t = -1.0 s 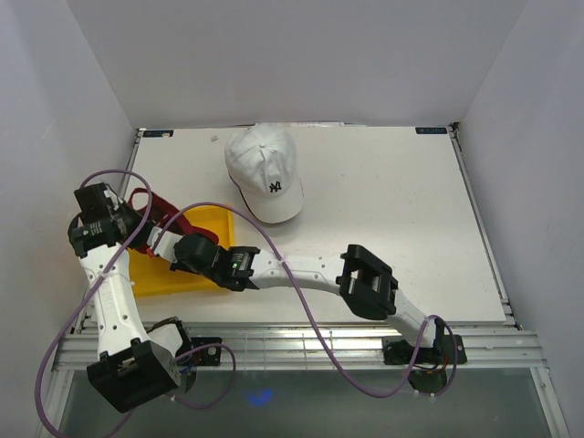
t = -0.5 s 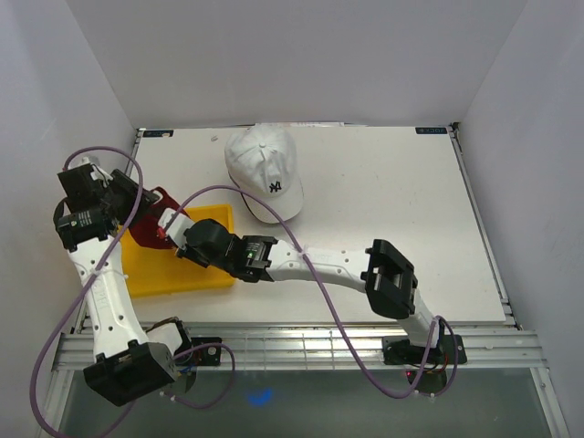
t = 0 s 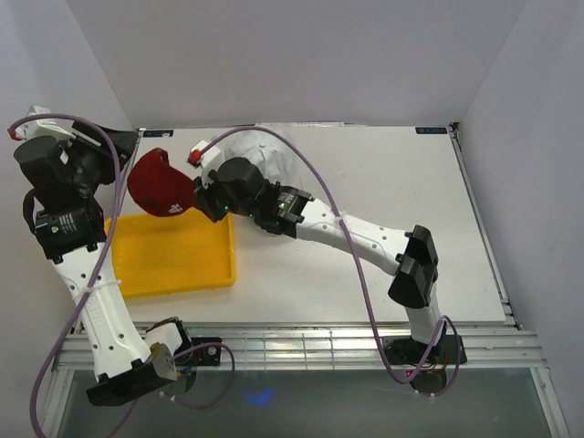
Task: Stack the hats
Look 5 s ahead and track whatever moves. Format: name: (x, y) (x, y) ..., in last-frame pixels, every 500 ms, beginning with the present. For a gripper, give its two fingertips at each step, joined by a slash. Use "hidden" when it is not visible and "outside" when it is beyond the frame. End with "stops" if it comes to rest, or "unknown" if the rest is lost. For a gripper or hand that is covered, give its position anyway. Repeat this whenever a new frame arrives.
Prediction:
red LA baseball cap: (165, 185) (231, 77) (252, 104) (264, 103) (257, 120) (261, 138) (262, 148) (264, 160) (265, 166) stops
robot's left gripper: (122, 149)/(134, 133) (126, 161)/(137, 145) (154, 188)/(163, 174) (162, 193)/(173, 180) (163, 193)/(174, 181) (163, 195)/(175, 183) (163, 196)/(175, 183) (162, 198)/(175, 186) (165, 198)/(178, 185) (186, 181)/(200, 169) (211, 169)/(226, 157)
robot's right gripper: (195, 202)/(195, 202) (251, 101)/(251, 101) (276, 118)/(276, 118) (288, 120)/(288, 120) (280, 136)/(280, 137) (282, 153)/(282, 154) (284, 164)/(284, 164) (288, 179)/(288, 179) (289, 188)/(289, 188) (294, 190)/(294, 191) (296, 188)/(296, 188)

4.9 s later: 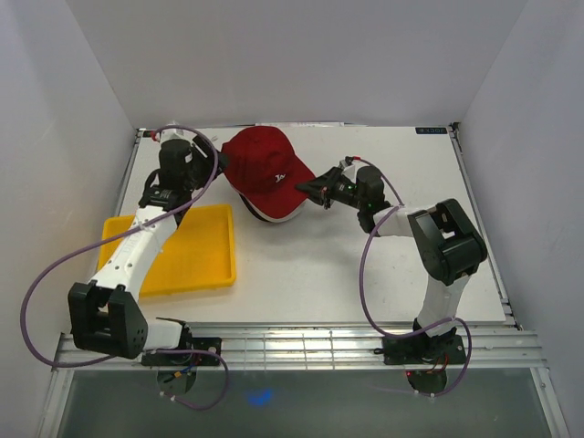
robot's left gripper: (210, 169)/(226, 157) (204, 161)/(218, 147) (213, 153)/(225, 140) (224, 147)/(227, 144) (227, 146)/(228, 144) (227, 146)/(228, 145) (225, 149)/(230, 144) (220, 154)/(231, 143) (215, 151)/(230, 139) (207, 139)/(224, 126) (214, 162)/(233, 152)
robot's right gripper: (296, 188)/(296, 188) (296, 188)/(296, 188) (296, 187)/(296, 188) (296, 187)/(296, 188) (297, 191)/(297, 191) (296, 193)/(296, 193) (296, 196)/(297, 203) (298, 206)/(301, 215) (302, 209)/(307, 219) (311, 210)/(316, 220) (333, 201)/(342, 208)

